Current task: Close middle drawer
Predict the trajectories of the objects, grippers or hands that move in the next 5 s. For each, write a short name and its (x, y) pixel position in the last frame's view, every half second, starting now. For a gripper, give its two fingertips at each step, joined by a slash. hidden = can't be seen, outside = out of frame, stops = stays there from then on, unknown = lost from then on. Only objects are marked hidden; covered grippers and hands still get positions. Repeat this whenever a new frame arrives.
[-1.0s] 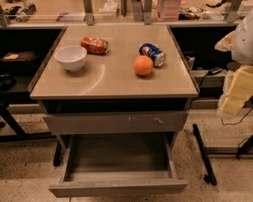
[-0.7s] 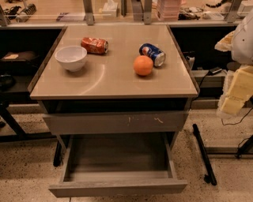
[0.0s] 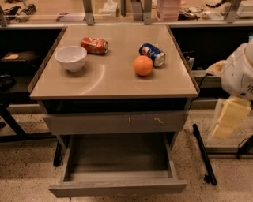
robot gripper: (207, 71)/(214, 137) (191, 106)/(195, 162) (179, 143)/(178, 170) (178, 153)/(178, 164) (174, 165)/(174, 169) (169, 177)/(169, 182) (163, 190)/(164, 194) (161, 192)/(162, 196) (161, 191)/(162, 194) (162, 191)/(163, 195) (162, 190)/(163, 198)

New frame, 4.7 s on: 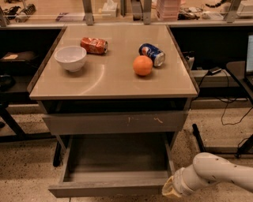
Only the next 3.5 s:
gray wooden drawer: (118, 165) (118, 164) (118, 157) (118, 147) (117, 137) stops
robot gripper: (162, 191)/(163, 195) (162, 189)/(164, 200) (161, 179)/(162, 190) (158, 165)/(159, 173) (156, 151)/(157, 155) (158, 150)/(158, 155) (161, 158)/(161, 167) (163, 165)/(162, 175)

